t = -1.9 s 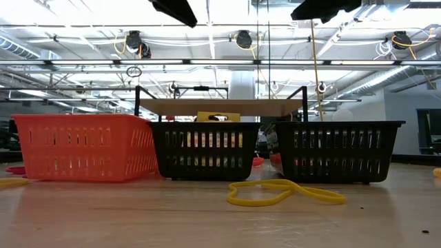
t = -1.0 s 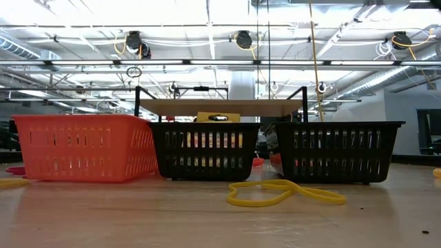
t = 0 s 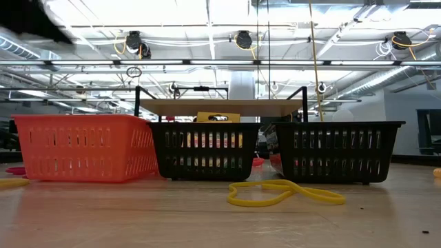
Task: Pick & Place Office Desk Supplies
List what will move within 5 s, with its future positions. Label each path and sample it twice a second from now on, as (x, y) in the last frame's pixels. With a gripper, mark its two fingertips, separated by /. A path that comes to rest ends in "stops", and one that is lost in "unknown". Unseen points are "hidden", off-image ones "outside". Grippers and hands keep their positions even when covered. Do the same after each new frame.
robot's left gripper: (78, 55)/(72, 48) (100, 122)/(89, 112) (107, 111)/(96, 100) (132, 121)/(132, 119) (126, 132)/(126, 133) stops

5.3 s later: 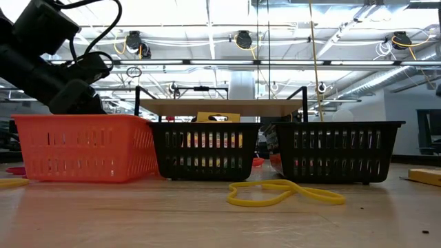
pink rubber band: hidden hidden hidden hidden hidden hidden hidden (400, 104) (347, 66) (307, 49) (288, 79)
robot's right gripper: outside outside outside outside outside outside outside (389, 67)/(389, 67) (335, 21)/(335, 21) (301, 7)/(301, 7) (285, 40)/(285, 40)

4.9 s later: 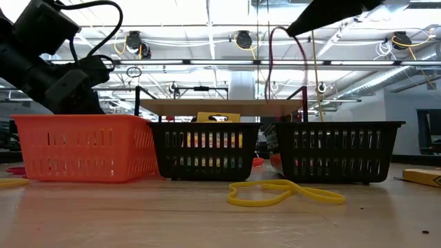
black plastic basket: (332, 152) (332, 152) (332, 152) (332, 152) (332, 152) (332, 152) (332, 152) (332, 152) (327, 152) (320, 152) (320, 152)
yellow and green crayon box: (425, 177) (425, 177) (425, 177) (425, 177) (425, 177) (425, 177) (425, 177) (423, 179) (416, 181) stops
pink rubber band: (287, 77) (294, 95) (305, 155) (307, 167) (307, 167) (307, 167) (307, 167) (307, 167) (302, 167) (297, 167) (297, 167)
robot's left gripper: (122, 137)/(122, 135) (120, 139)/(120, 136) (121, 139)/(120, 136) (134, 117)/(133, 116) (174, 6)/outside outside outside stops
robot's right gripper: (287, 36)/(287, 36) (287, 44)/(287, 44) (294, 49)/(292, 51) (315, 41)/(310, 48) (403, 28)/(394, 38) outside outside outside outside outside (436, 73)/(436, 73)

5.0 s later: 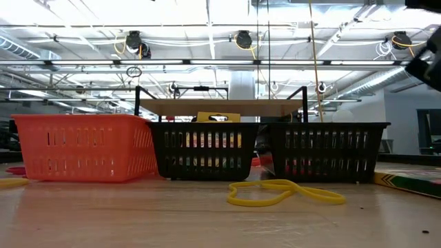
orange plastic basket: (84, 147) (84, 147) (84, 147) (84, 147) (84, 147) (84, 147) (84, 147) (84, 147) (79, 147) (76, 147) (74, 147)
black plastic basket: (205, 150) (205, 150) (205, 150) (205, 150) (205, 150) (205, 150) (205, 150) (205, 150) (198, 150) (194, 150) (192, 150)
black plastic basket: (320, 152) (320, 152) (320, 152) (320, 152) (320, 152) (320, 152) (320, 152) (320, 152) (316, 143) (314, 140) (314, 146)
yellow and green crayon box: (413, 181) (413, 181) (413, 181) (413, 181) (413, 181) (413, 181) (413, 181) (413, 181) (414, 171) (414, 156) (412, 136)
robot's left gripper: outside (202, 7)/(205, 2) (202, 10)/(206, 5) (202, 10)/(206, 4) (202, 10)/(206, 4) (202, 10)/(206, 4) (202, 10)/(206, 4) (202, 5)/outside stops
robot's right gripper: (436, 73)/(436, 73) (410, 122)/(408, 123) outside/(415, 128) outside/(413, 147) outside/(418, 159) outside/(417, 159) outside/(413, 176) outside/(417, 182) (423, 175)/(423, 175) (418, 120)/(418, 120) (426, 113)/(426, 113)

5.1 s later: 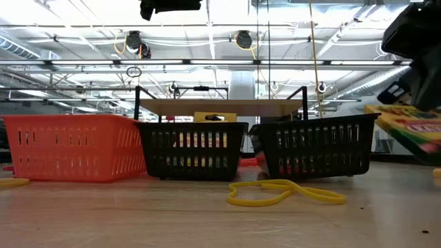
yellow and green crayon box: (412, 132) (405, 99) (377, 60) (348, 18) (306, 29) (266, 45) (228, 65) (216, 87) (212, 115) (204, 141) (200, 146)
robot's right gripper: (421, 106)/(421, 106) (409, 82)/(409, 82) (376, 36)/(376, 36) (357, 19)/(357, 19) (327, 32)/(327, 32) (292, 37)/(292, 37) (253, 56)/(253, 56) (243, 76)/(243, 76) (245, 83)/(245, 83) (245, 63)/(241, 70) outside/(260, 11)

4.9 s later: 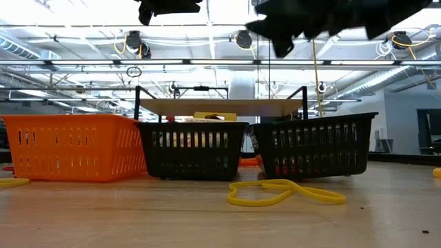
black plastic basket: (313, 146) (313, 146) (313, 146) (313, 146) (313, 146) (313, 146) (313, 146) (313, 146) (320, 148) (330, 151) (330, 151)
pink rubber band: (289, 166) (289, 166) (289, 166) (289, 166) (289, 166) (289, 166) (289, 166) (289, 166) (295, 166) (303, 167) (303, 167)
robot's left gripper: (201, 7)/outside (203, 12)/(207, 6) (203, 15)/(207, 11) (203, 24)/(207, 21) (203, 21)/(207, 18) (206, 2)/outside stops
robot's right gripper: (255, 8)/(248, 23) (301, 27)/(293, 35) (294, 64)/(291, 65) (293, 62)/(292, 67) (302, 49)/(301, 60) (325, 33)/(317, 45) (302, 95)/(302, 95) (317, 85)/(317, 85) (331, 141)/(331, 141) (325, 124)/(325, 124) (340, 130)/(340, 130)

